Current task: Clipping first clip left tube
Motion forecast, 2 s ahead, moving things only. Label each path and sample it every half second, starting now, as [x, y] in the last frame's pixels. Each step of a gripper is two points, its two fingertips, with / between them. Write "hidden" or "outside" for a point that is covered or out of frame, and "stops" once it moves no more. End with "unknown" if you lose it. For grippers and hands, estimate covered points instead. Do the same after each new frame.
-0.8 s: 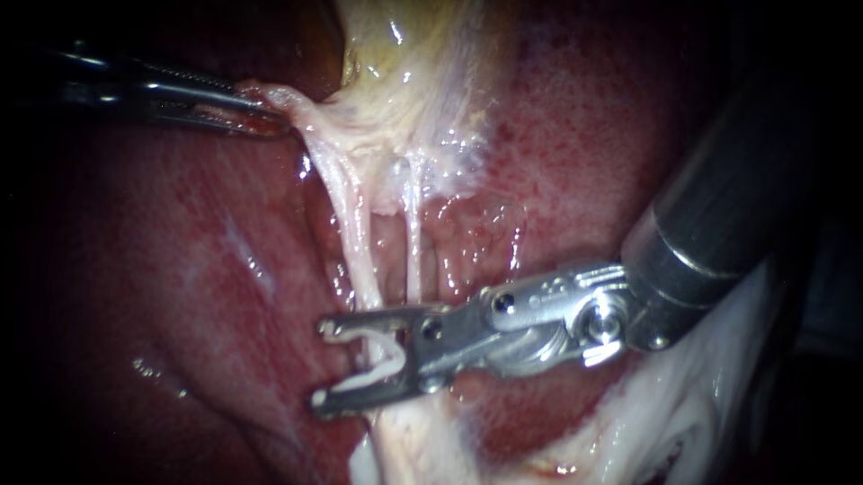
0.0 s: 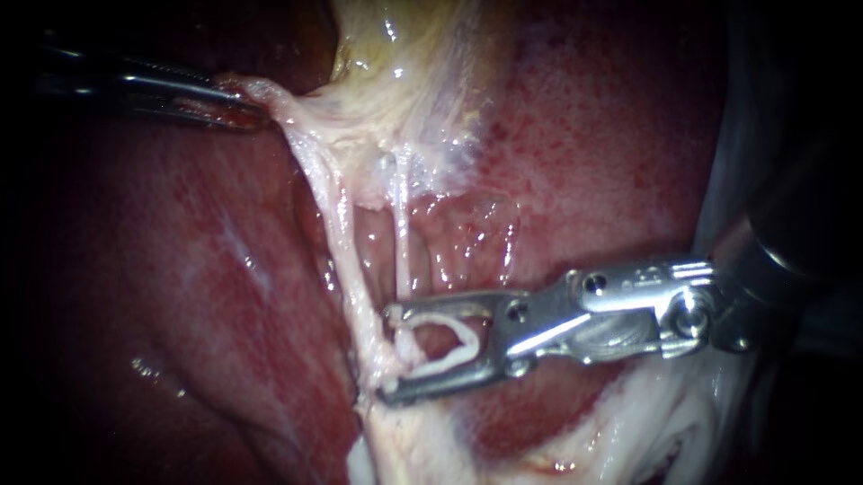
white surgical clip: [433, 346] [422, 332] [394, 348] [366, 367] [350, 383]
right gripper: [388, 314]/[382, 395] [381, 302]/[374, 377] [351, 321]/[346, 391] [317, 339]/[313, 410] [298, 356]/[296, 429]

